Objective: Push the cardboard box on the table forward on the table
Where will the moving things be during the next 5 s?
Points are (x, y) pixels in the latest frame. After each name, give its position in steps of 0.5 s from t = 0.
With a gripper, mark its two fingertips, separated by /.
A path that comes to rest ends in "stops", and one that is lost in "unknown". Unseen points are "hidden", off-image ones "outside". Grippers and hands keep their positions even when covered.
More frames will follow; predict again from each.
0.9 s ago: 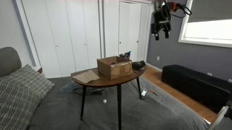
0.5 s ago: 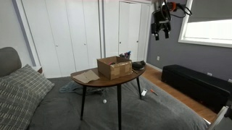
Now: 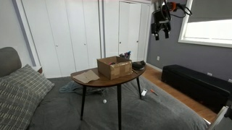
gripper: (167, 38)/(158, 40) (163, 40)/(155, 42) (155, 50)/(146, 52) (147, 60)/(137, 62) (146, 62)/(136, 64) (144, 66)/(134, 69) (136, 73)/(126, 76) (130, 72)/(121, 75) (127, 71)/(118, 74) (124, 70)/(114, 73) (122, 69)/(112, 71)

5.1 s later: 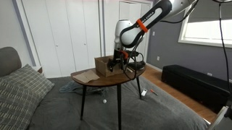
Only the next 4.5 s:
gripper: (121, 69)/(112, 71) (120, 69)/(110, 71) (118, 68)/(109, 70) (118, 68)/(108, 70) (118, 67)/(109, 69) (121, 68)/(112, 71) (125, 61)/(115, 63) (128, 53)/(116, 54) (134, 46)/(124, 47) (143, 43)/(134, 43)

